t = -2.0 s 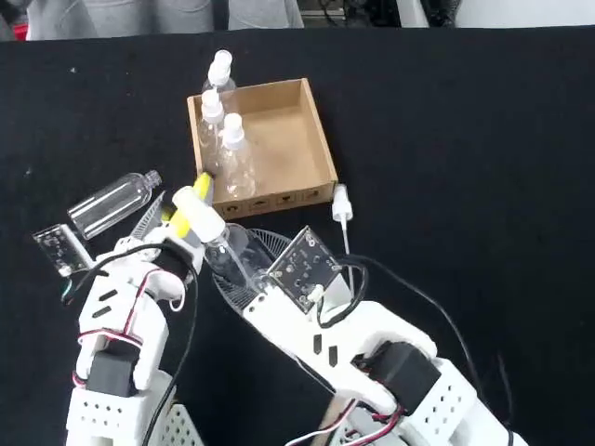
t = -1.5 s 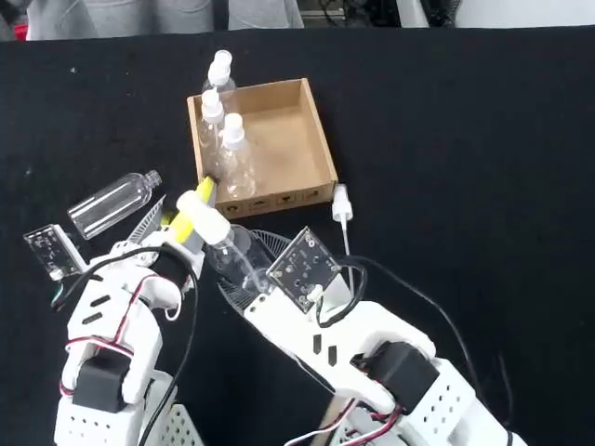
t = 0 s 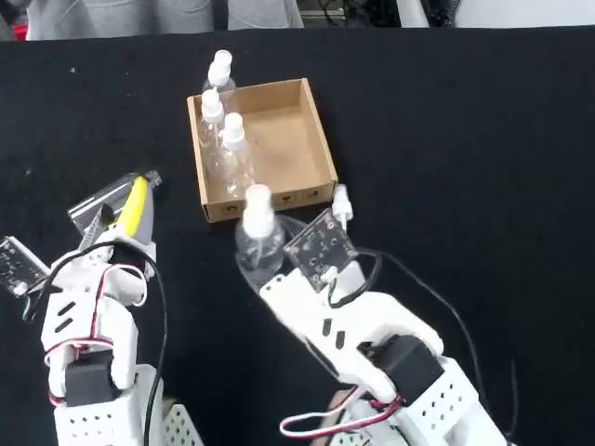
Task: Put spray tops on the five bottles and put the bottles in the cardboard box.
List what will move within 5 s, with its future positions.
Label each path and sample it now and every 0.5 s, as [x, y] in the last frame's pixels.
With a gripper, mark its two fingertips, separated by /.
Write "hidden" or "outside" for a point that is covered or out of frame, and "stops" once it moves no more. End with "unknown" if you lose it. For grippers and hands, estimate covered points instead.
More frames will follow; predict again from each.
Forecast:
clear bottle with white spray top: [259, 239] [290, 206] [287, 171] [293, 122] [288, 97] [285, 80] [284, 77] [285, 86] [287, 92] [290, 91] [293, 91]
left gripper: [142, 177]/[104, 204] [119, 219]/[107, 230] [120, 230]/[112, 239] [120, 230]/[112, 239] [120, 230]/[112, 239] [120, 230]/[112, 239] [120, 230]/[112, 239] [117, 231]/[109, 239] stops
right gripper: [236, 254]/[277, 216] [261, 225]/[310, 194] [257, 187]/[307, 158] [265, 139]/[310, 121] [265, 117]/[306, 101] [265, 97]/[302, 85] [265, 92]/[301, 81] [266, 100]/[302, 90] [268, 105]/[304, 95] [270, 106]/[308, 96] [271, 107]/[311, 97]

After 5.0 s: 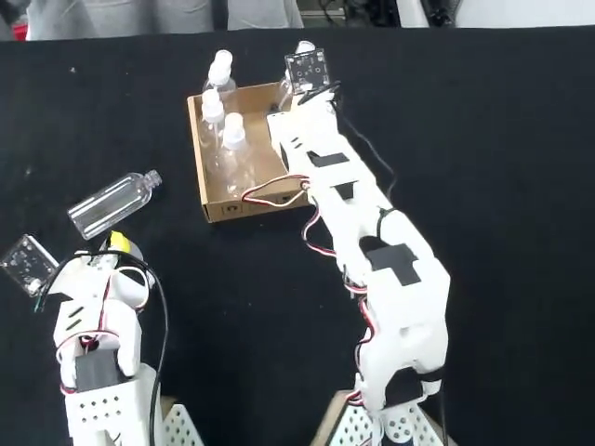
left gripper: [113, 231]/[106, 239] [111, 227]/[103, 236] [107, 224]/[98, 233] [96, 226]/[88, 234] [90, 229]/[83, 236] [94, 232]/[85, 239] [98, 233]/[85, 237] [104, 232]/[81, 233] [110, 230]/[78, 229] [119, 222]/[84, 208] [127, 208]/[90, 187]
right gripper: [271, 107]/[311, 97] [275, 116]/[316, 104] [279, 127]/[321, 115] [290, 147]/[331, 136] [303, 172]/[343, 161] [318, 201]/[360, 193] [324, 213]/[368, 207] stops

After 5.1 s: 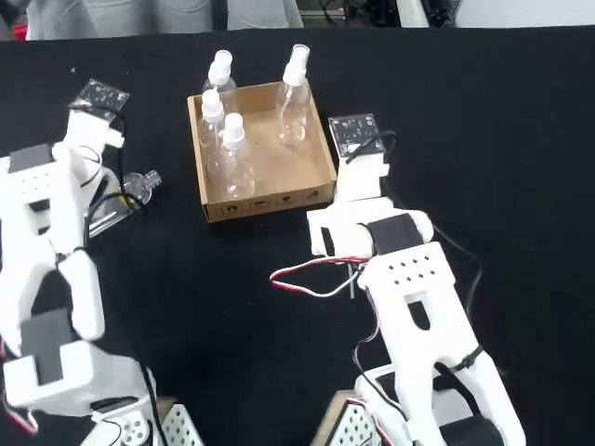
clear bottle without top: [113, 204] [115, 203] [118, 213] [125, 231] [147, 245] [169, 260] [198, 271] [237, 276] [260, 330] [260, 339] [258, 340]
left gripper: [128, 204]/[91, 183] [135, 207]/[102, 187] [138, 226]/[107, 208] [145, 245]/[112, 227] [170, 259]/[135, 243] [195, 273]/[158, 258] [227, 282]/[186, 271] [269, 284]/[223, 279] [284, 283]/[229, 281] [249, 249]/[192, 258] [205, 220]/[149, 245]
right gripper: [324, 215]/[370, 208] [324, 215]/[370, 208] [325, 215]/[371, 208] [327, 215]/[373, 208] [330, 214]/[376, 209] [334, 213]/[380, 209] [341, 211]/[387, 209] [353, 207]/[399, 210] stops

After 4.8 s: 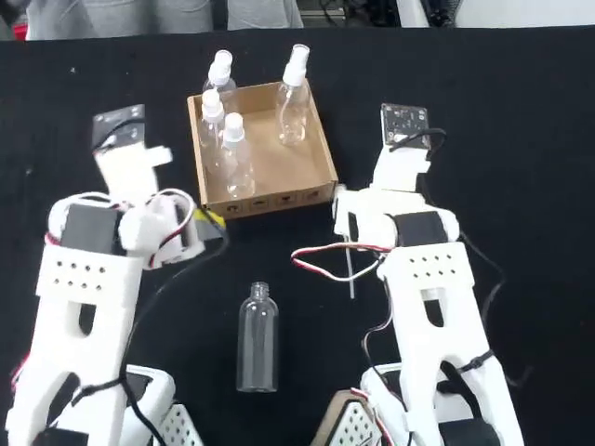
clear bottle without top: [258, 340] [258, 340] [258, 340] [258, 340] [258, 340] [257, 340] [255, 342] [249, 346] [250, 347] [271, 332] [299, 299]
left gripper: [223, 224]/[164, 242] [177, 215]/[127, 250] [159, 225]/[113, 265] [146, 226]/[104, 269] [140, 227]/[100, 271] stops
right gripper: [351, 207]/[398, 210] [351, 207]/[398, 210] [326, 218]/[373, 213] [282, 258]/[330, 249] [245, 303]/[293, 291] [231, 334]/[277, 321] [230, 344]/[274, 332] [228, 347]/[266, 337] [231, 345]/[265, 333] [250, 326]/[284, 311] [277, 291]/[315, 279]

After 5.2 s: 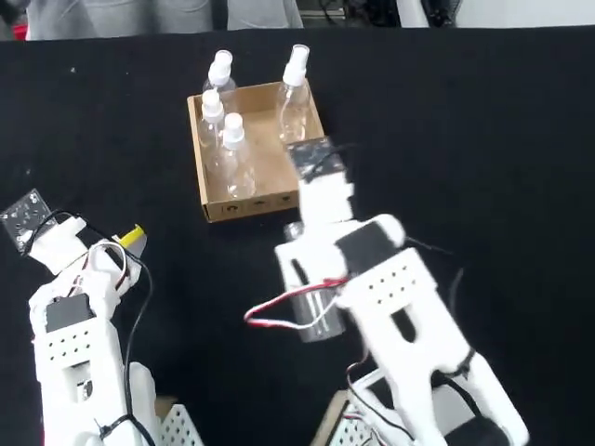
clear bottle without top: [310, 285] [354, 231] [375, 171] [369, 162] [363, 152] [363, 165] [369, 193] [371, 225] [325, 253] [294, 255] [289, 239]
white spray top with tube: hidden [344, 225] [344, 225] [344, 226] [345, 227] [350, 249] [348, 263] [333, 272] [304, 275] [290, 277] [289, 277]
right gripper: [288, 277]/[327, 267] [335, 216]/[376, 216] [355, 149]/[398, 158] [351, 144]/[391, 153] [348, 139]/[384, 149] [347, 152]/[384, 158] [351, 178]/[388, 183] [352, 211]/[390, 212] [305, 237]/[344, 232] [272, 237]/[315, 228] [265, 224]/[311, 210]

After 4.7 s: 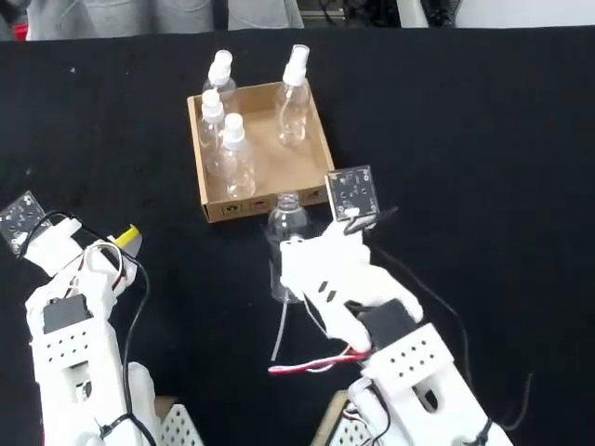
clear bottle without top: [288, 249] [289, 232] [322, 229] [355, 225] [379, 222] [390, 220] [397, 219] stops
left gripper: [136, 227]/[97, 272] [136, 227]/[97, 272] [148, 229]/[106, 271] [160, 232]/[115, 269] [189, 237]/[140, 266] [242, 247]/[189, 261] [287, 255]/[236, 252] [309, 259]/[265, 249] [315, 263]/[281, 251] [309, 264]/[283, 255] [304, 258]/[281, 251]
right gripper: [266, 230]/[311, 220] [264, 219]/[311, 203] [297, 216]/[346, 203] [331, 212]/[382, 202] [355, 209]/[407, 202] [367, 205]/[419, 202] [374, 203]/[427, 202] stops

